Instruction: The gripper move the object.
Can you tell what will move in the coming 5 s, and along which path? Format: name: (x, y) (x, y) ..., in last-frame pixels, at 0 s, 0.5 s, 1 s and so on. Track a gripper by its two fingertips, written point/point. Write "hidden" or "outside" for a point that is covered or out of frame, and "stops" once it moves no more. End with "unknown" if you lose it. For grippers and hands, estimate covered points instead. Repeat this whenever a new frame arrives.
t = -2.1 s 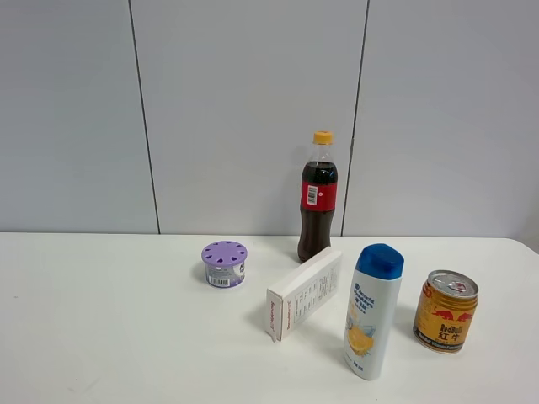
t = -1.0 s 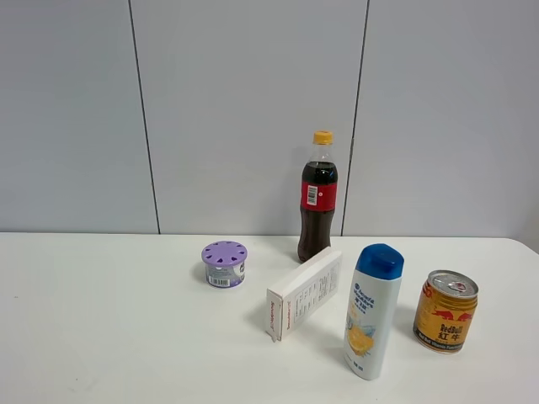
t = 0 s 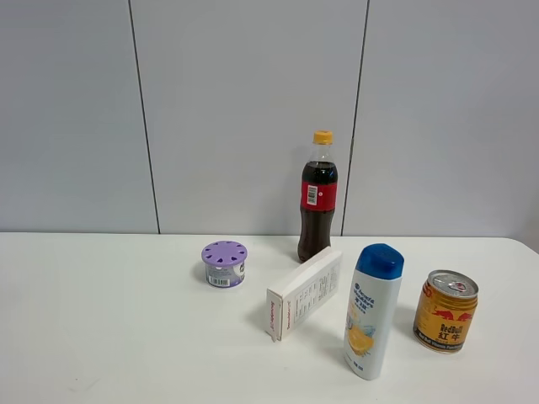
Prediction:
black robot gripper: outside (66, 69)/(12, 79) (144, 95)/(72, 95) (236, 136)/(170, 123) (283, 176)/(224, 160) (304, 183)/(252, 168) (330, 194)/(281, 178) (343, 194)/(295, 179) (351, 196)/(304, 183) (350, 202)/(305, 189) (345, 206)/(302, 193)

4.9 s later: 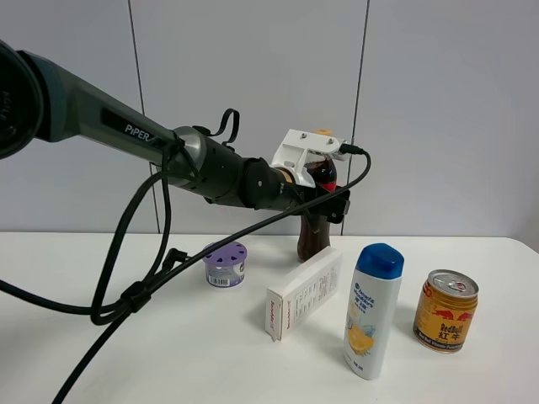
cola bottle with yellow cap: (318, 199) (318, 199) (318, 199) (318, 199) (318, 199) (317, 199) (314, 179) (306, 131) (275, 133) (238, 148) (201, 163)
black robot gripper: (348, 207)/(305, 194) (334, 201)/(294, 190) (340, 190)/(300, 179) (347, 201)/(307, 190) (348, 205)/(311, 194) (348, 207)/(317, 196) (346, 182)/(313, 173) (343, 120)/(305, 114) (311, 124)/(272, 117) (273, 144)/(233, 136) (234, 164)/(195, 155)

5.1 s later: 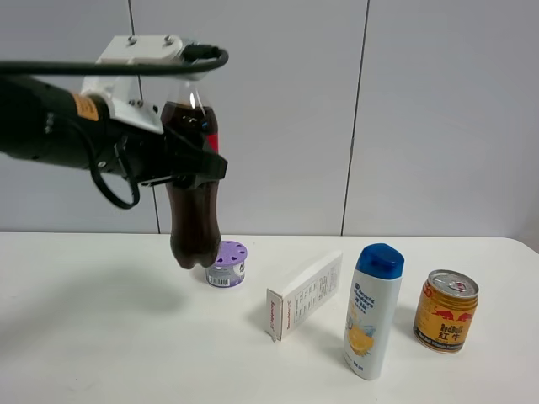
cola bottle with yellow cap: (192, 167) (165, 214) (169, 231) (178, 244) (185, 254) (187, 255) (189, 256) stops
black robot gripper: (225, 168)/(185, 160) (197, 217)/(160, 204) (200, 235)/(165, 220) (208, 246)/(175, 231) (215, 253)/(182, 238) (219, 253)/(176, 235) (216, 215)/(166, 202) (212, 169)/(154, 161) (186, 93)/(122, 96) (142, 32)/(62, 35) outside

